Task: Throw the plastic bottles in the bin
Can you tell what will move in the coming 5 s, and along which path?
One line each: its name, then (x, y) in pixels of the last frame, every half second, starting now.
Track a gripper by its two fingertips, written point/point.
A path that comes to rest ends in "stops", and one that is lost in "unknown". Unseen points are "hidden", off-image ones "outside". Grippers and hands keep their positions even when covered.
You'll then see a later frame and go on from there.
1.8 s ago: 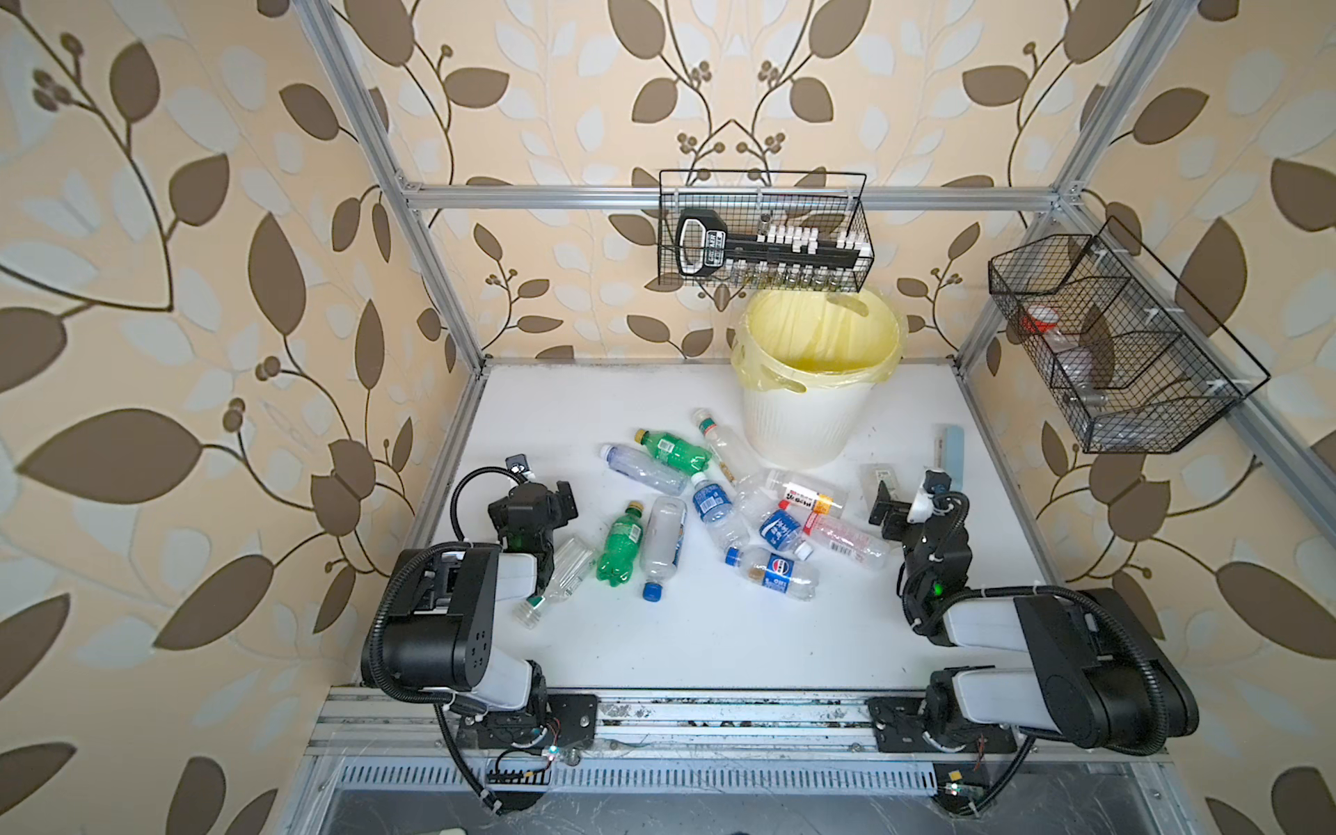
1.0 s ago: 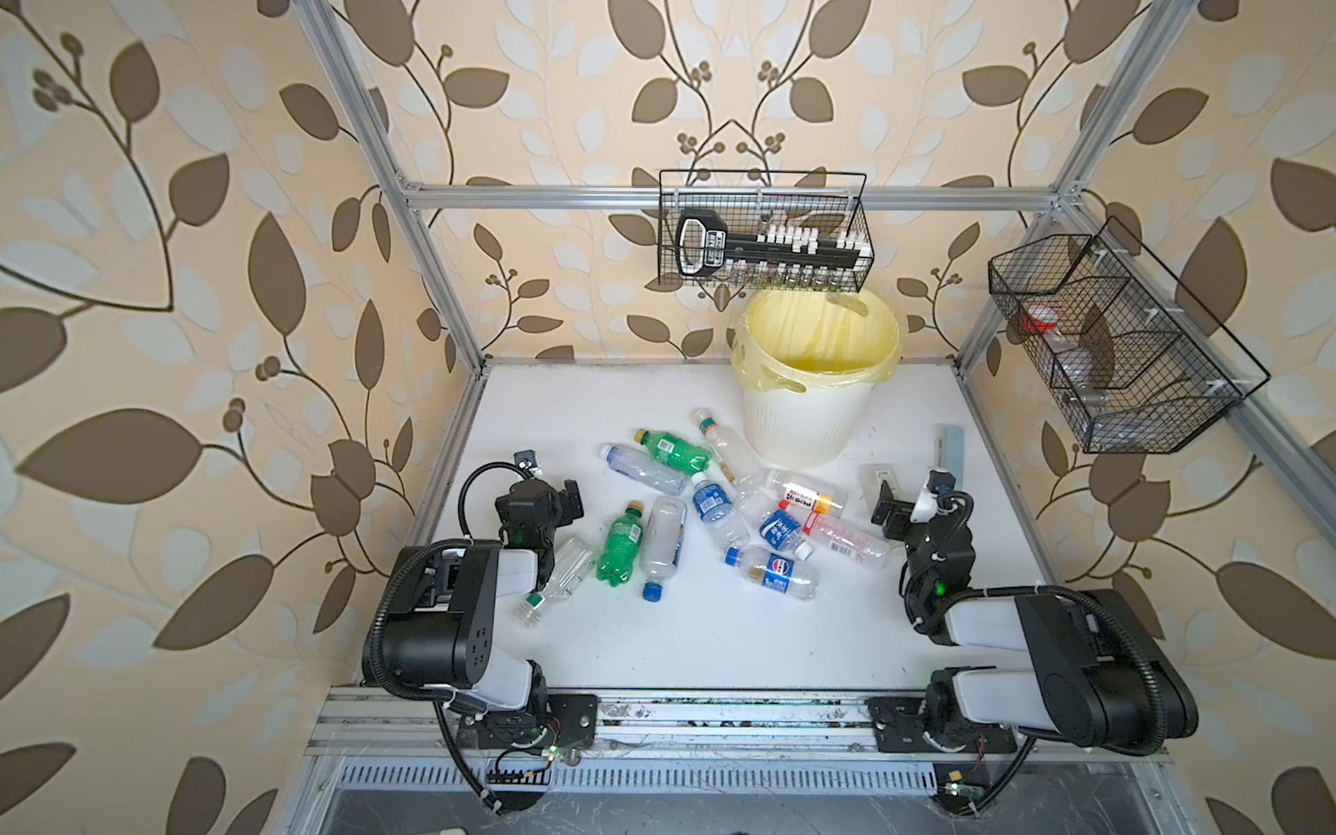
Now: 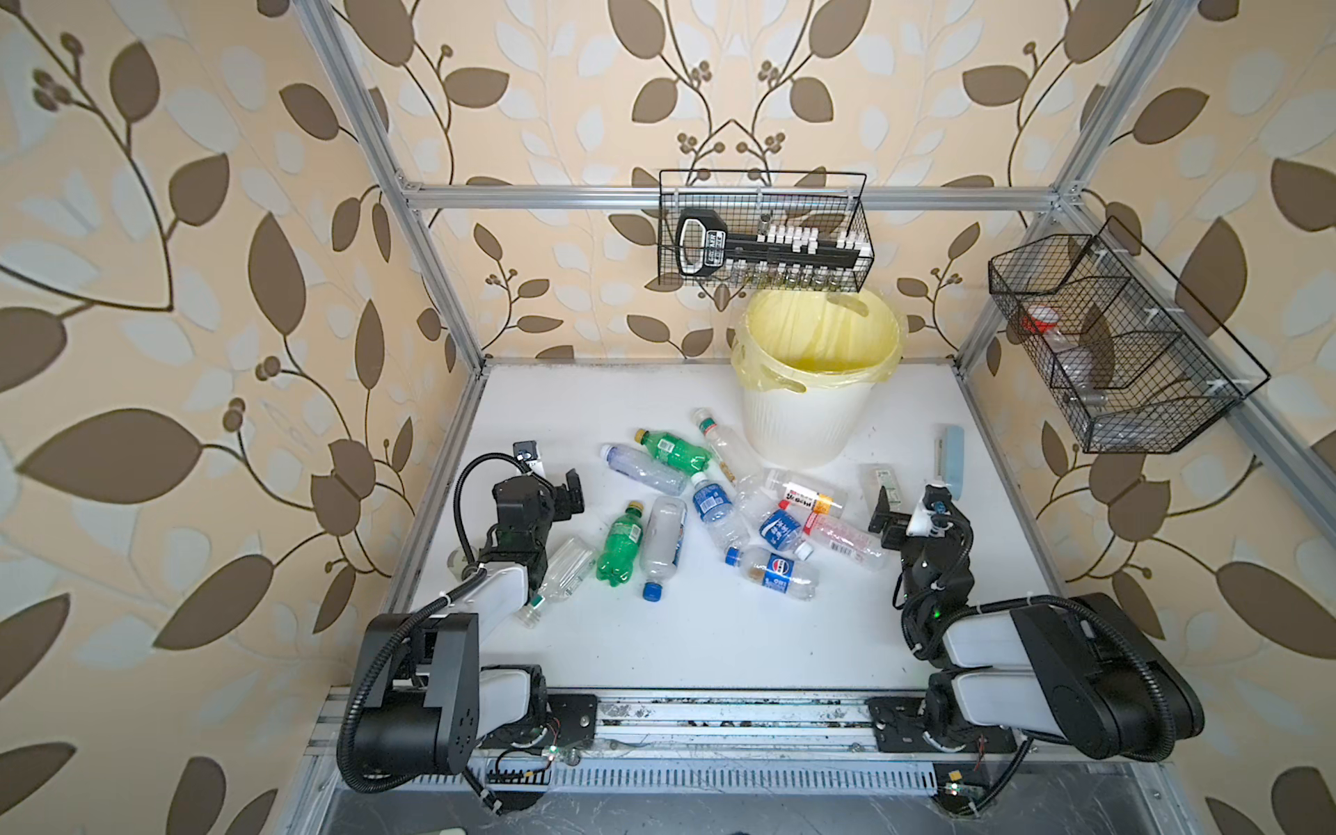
clear bottle with green-white label: (560, 576) (560, 576) (560, 576) (560, 576) (560, 576) (560, 576) (557, 576) (554, 572) (558, 534) (583, 480) (618, 430)
left gripper: (574, 470)/(526, 472) (584, 476)/(552, 472) (595, 482)/(578, 472) (599, 547)/(576, 534) (591, 576)/(560, 557) (587, 578)/(555, 559) (582, 578)/(551, 562) (576, 571)/(548, 557) (578, 529)/(551, 518) (601, 472)/(575, 461) (635, 420)/(611, 409)
right gripper: (883, 488)/(931, 493) (864, 492)/(900, 495) (845, 495)/(868, 497) (835, 505)/(852, 501) (831, 516)/(848, 509) (833, 518)/(850, 514) (837, 516)/(854, 511) (842, 513)/(858, 508) (845, 511)/(861, 507) (844, 518)/(860, 508) (842, 528)/(856, 509)

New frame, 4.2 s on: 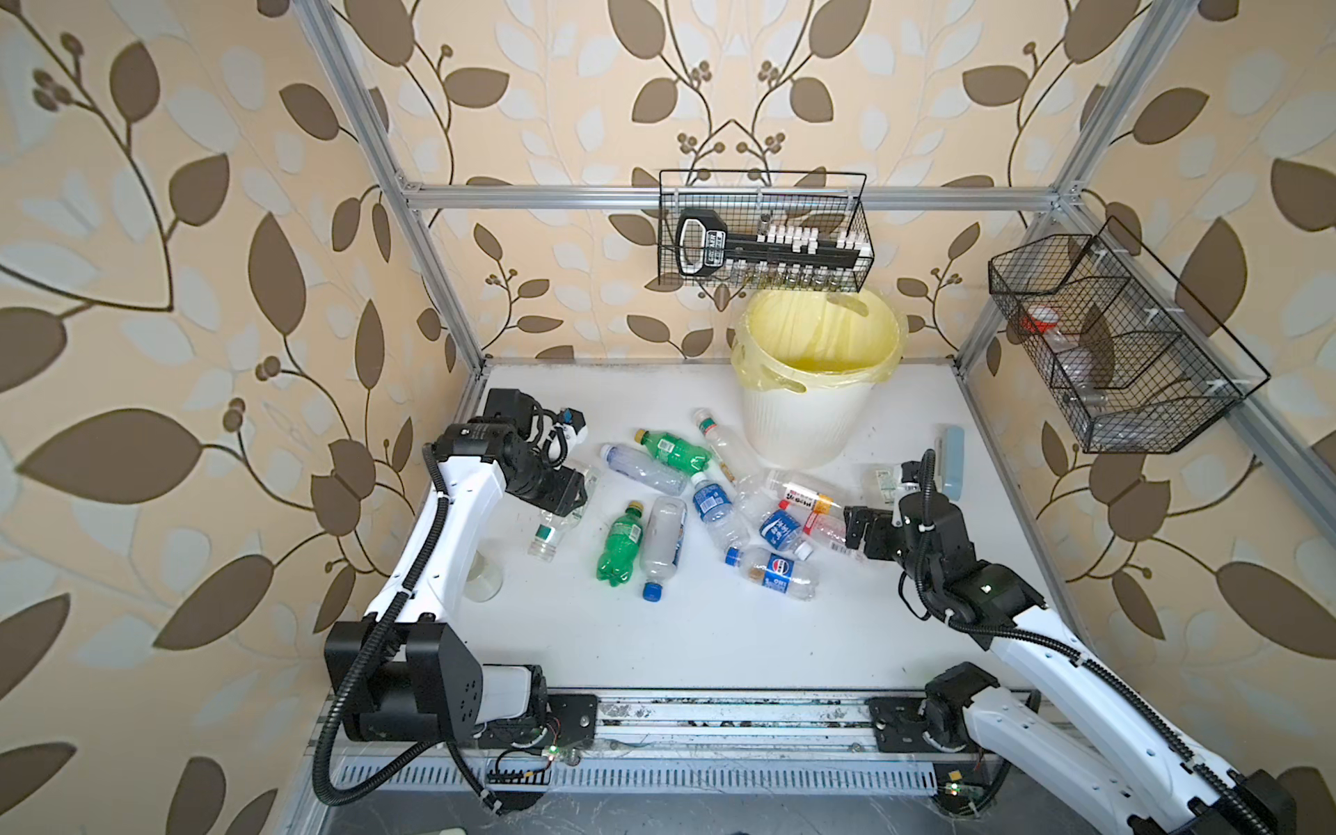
clear bottle with green-white label: (562, 509) (597, 460) (632, 411) (685, 367) (743, 326) (791, 305) (799, 357) hidden hidden hidden hidden
left gripper: (580, 503)/(553, 493) (614, 451)/(589, 440) (649, 399)/(625, 388) (702, 356)/(678, 346) (761, 316)/(735, 306) (805, 278)/(778, 269) (782, 278)/(756, 271) (729, 378)/(704, 367) (699, 439)/(674, 428) (668, 487)/(643, 475) (649, 514)/(624, 502)
right gripper: (845, 511)/(862, 507) (844, 522)/(858, 508) (842, 532)/(855, 509) (841, 533)/(854, 507) (841, 532)/(855, 505) (841, 531)/(855, 504) (840, 536)/(854, 509) (842, 545)/(851, 518) (826, 564)/(829, 539) (807, 583)/(811, 559) (792, 593)/(799, 569)

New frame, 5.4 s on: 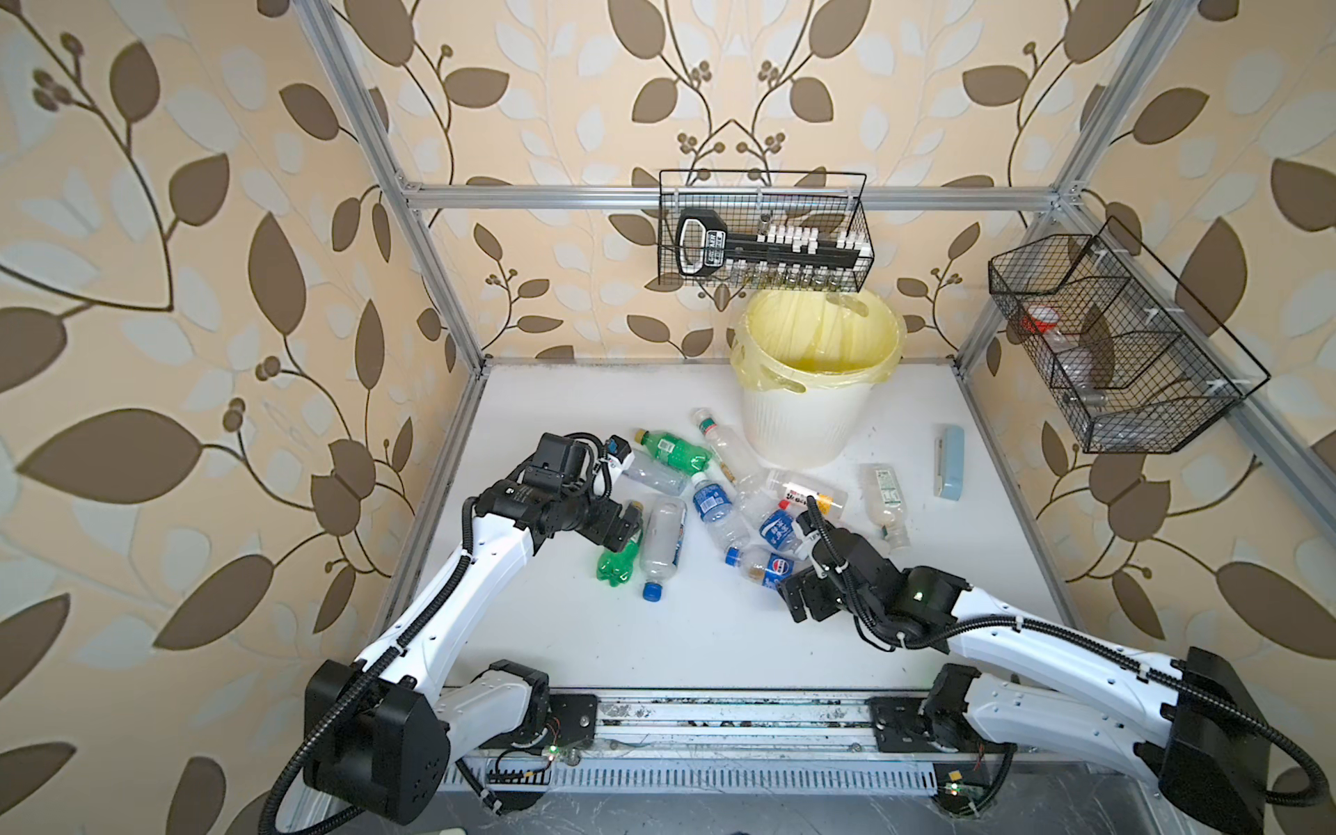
Pepsi bottle with blue cap: (774, 572) (774, 572) (772, 572) (770, 574) (767, 576) (764, 578) (780, 550) (798, 523) (812, 488) (852, 433) (895, 392)
left gripper: (641, 526)/(616, 514) (630, 518)/(609, 505) (622, 516)/(605, 503) stops
right gripper: (783, 597)/(793, 570) (768, 591)/(785, 566) (760, 589)/(783, 566) (759, 591)/(782, 571) (758, 594)/(781, 575) (758, 597)/(781, 580) (772, 573)/(796, 559) (785, 543)/(813, 534) (797, 510)/(828, 503) (834, 454)/(868, 451) (874, 411)/(912, 411)

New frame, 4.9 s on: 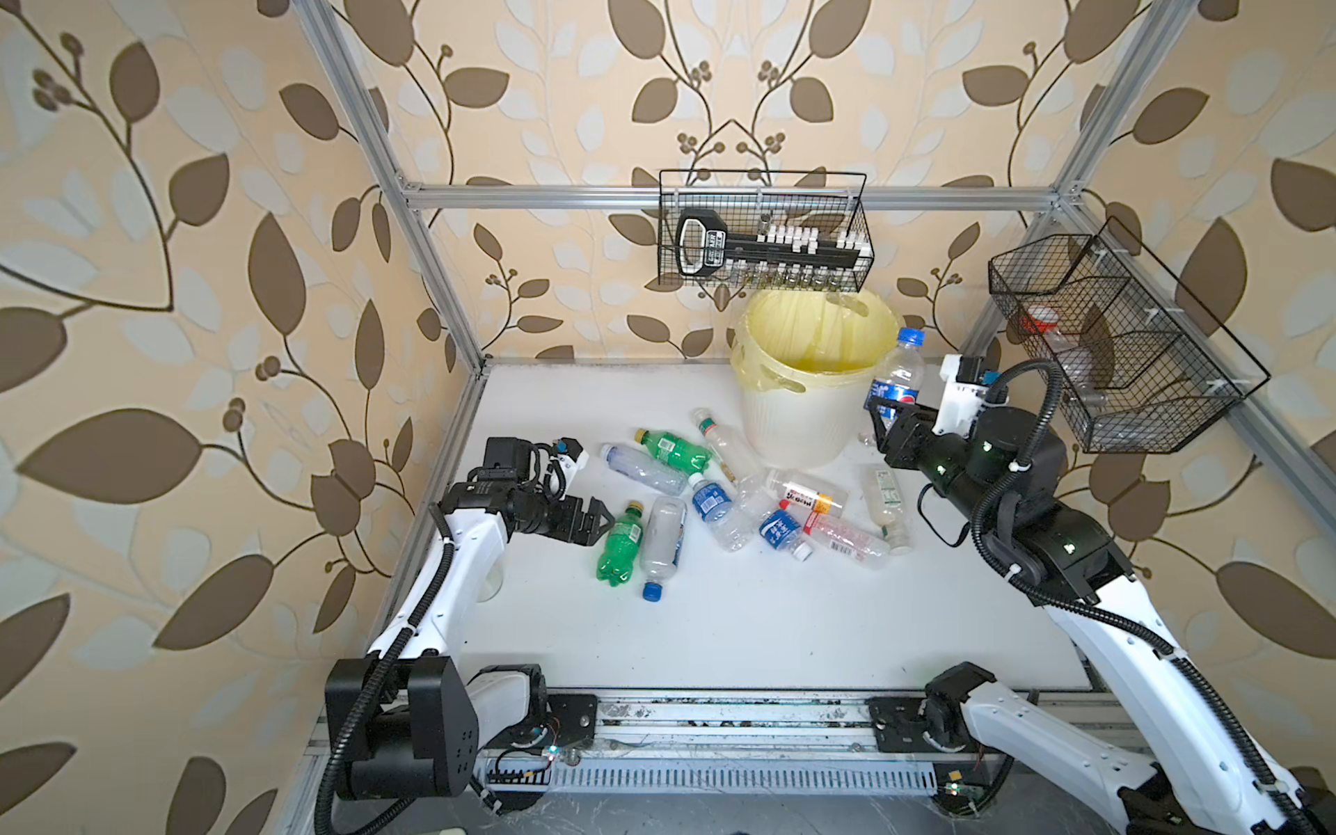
Pepsi bottle with blue cap: (893, 388) (902, 407) (868, 326) hidden hidden hidden hidden hidden hidden hidden hidden
left gripper: (616, 520)/(595, 501) (612, 518)/(591, 499) (612, 518)/(591, 499) (612, 518)/(591, 499) (608, 518)/(587, 498) (602, 518)/(582, 497) (605, 518)/(582, 497) (620, 529)/(601, 510) (631, 536)/(607, 519) (636, 538)/(607, 523) (641, 543)/(607, 530)
right gripper: (873, 407)/(910, 407) (881, 426)/(918, 426) (848, 344)/(883, 347) (870, 333)/(905, 341) (866, 365)/(901, 374) (845, 426)/(879, 433) (823, 477)/(853, 480) (817, 513)/(843, 515) (823, 533)/(848, 537) (831, 545)/(856, 549) (843, 549)/(868, 553)

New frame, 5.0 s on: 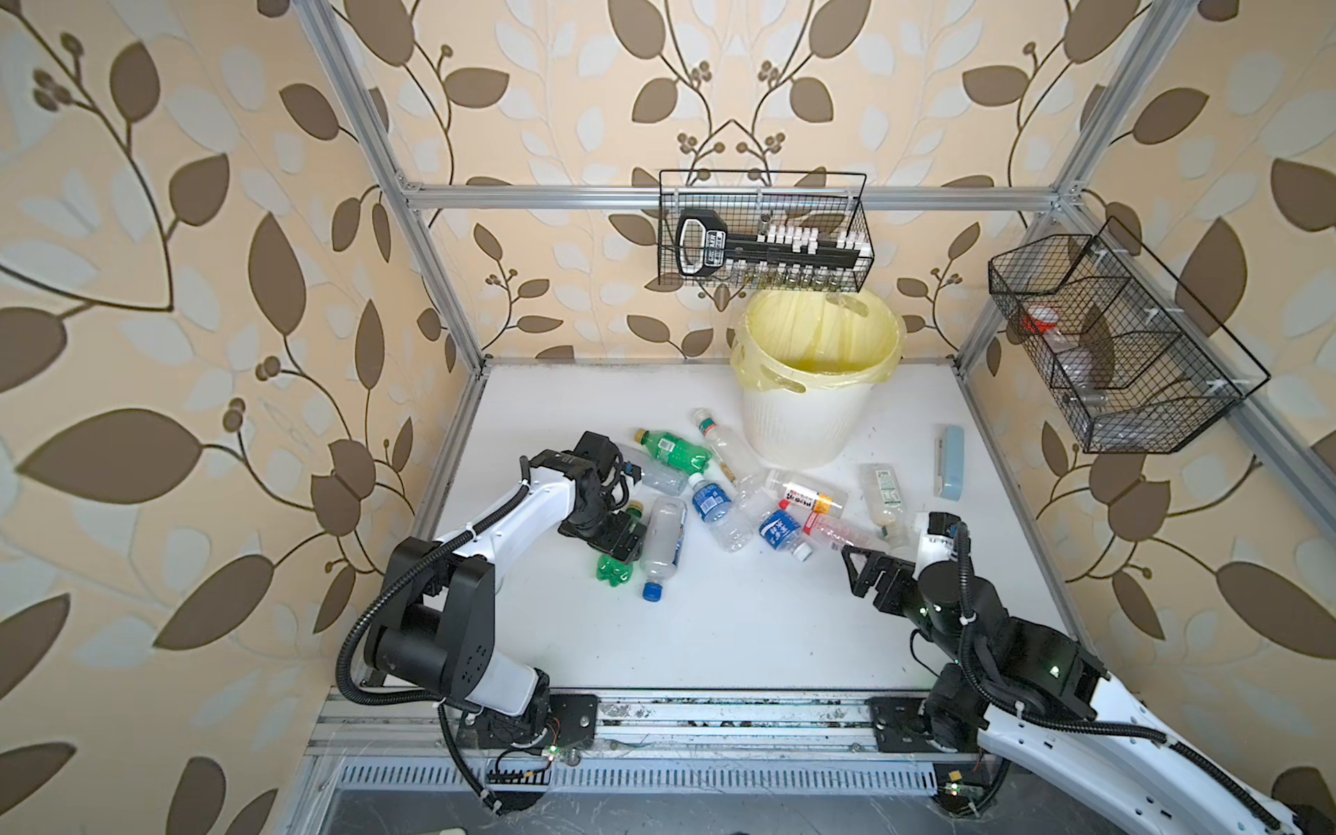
green bottle with yellow cap: (620, 545) (620, 545) (617, 545) (613, 545) (609, 536) (603, 519) (604, 501) (618, 472) (642, 394) (673, 342) (699, 325)
left gripper: (641, 543)/(607, 530) (639, 545)/(605, 532) (634, 545)/(605, 532) (629, 546)/(602, 534) (624, 539)/(597, 527) (617, 523)/(592, 510) (617, 507)/(592, 493) (628, 484)/(605, 470) (655, 414)/(629, 401) (687, 365)/(660, 354) (714, 351)/(687, 340)

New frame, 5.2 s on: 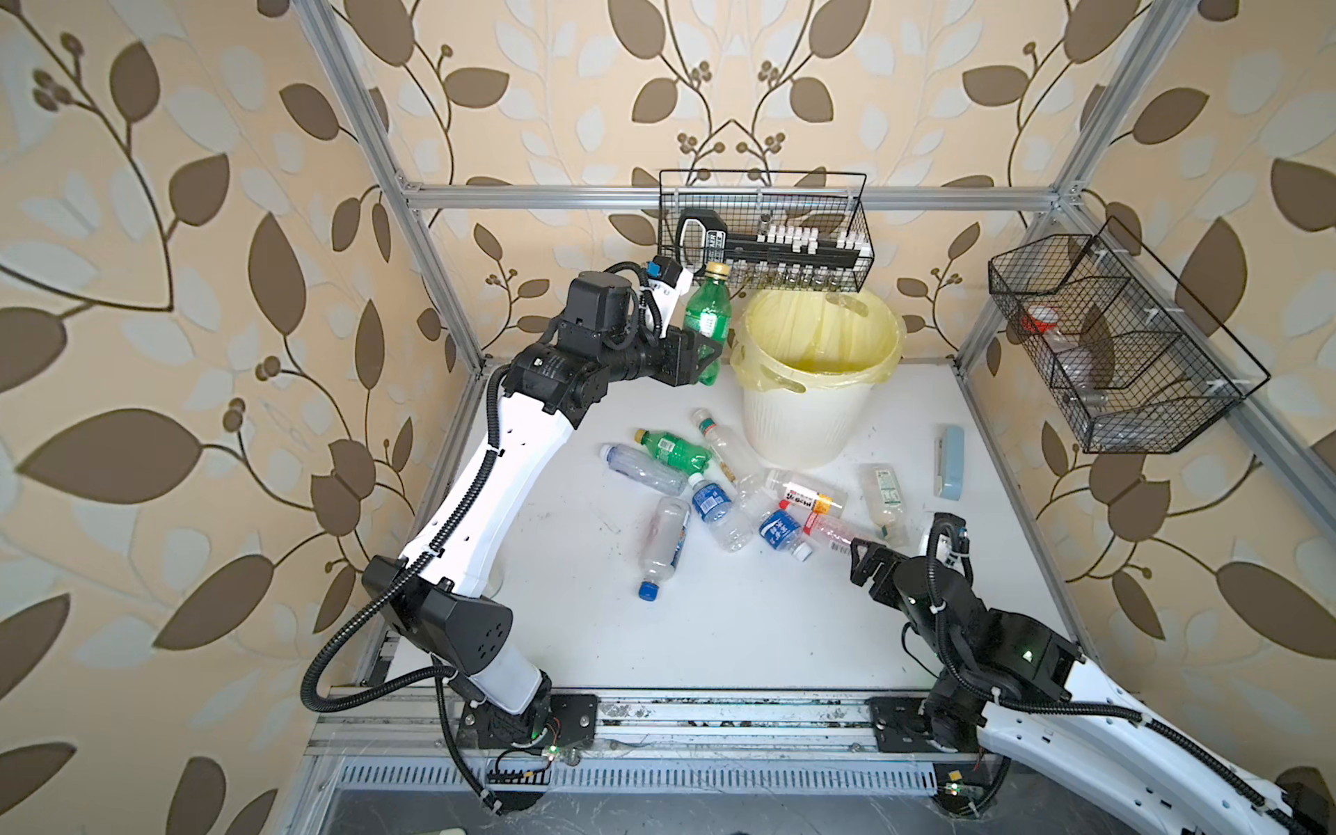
green bottle with yellow cap: (708, 324) (748, 280) (820, 365) hidden hidden hidden hidden hidden hidden hidden hidden
left gripper: (722, 351)/(695, 340) (764, 305)/(737, 297) (814, 297)/(782, 285) (760, 267)/(725, 260) (731, 363)/(705, 353) (702, 424)/(680, 411) (673, 466)/(652, 453) (647, 486)/(630, 473) (634, 505)/(617, 490) (620, 511)/(603, 496) (607, 509)/(589, 495)
right gripper: (852, 545)/(873, 543) (848, 552)/(860, 534) (849, 547)/(859, 526) (858, 549)/(866, 528) (875, 552)/(880, 527) (849, 559)/(855, 535) (822, 565)/(826, 542) (807, 570)/(811, 547) (774, 562)/(779, 539) (708, 556)/(718, 530) (647, 557)/(666, 528)

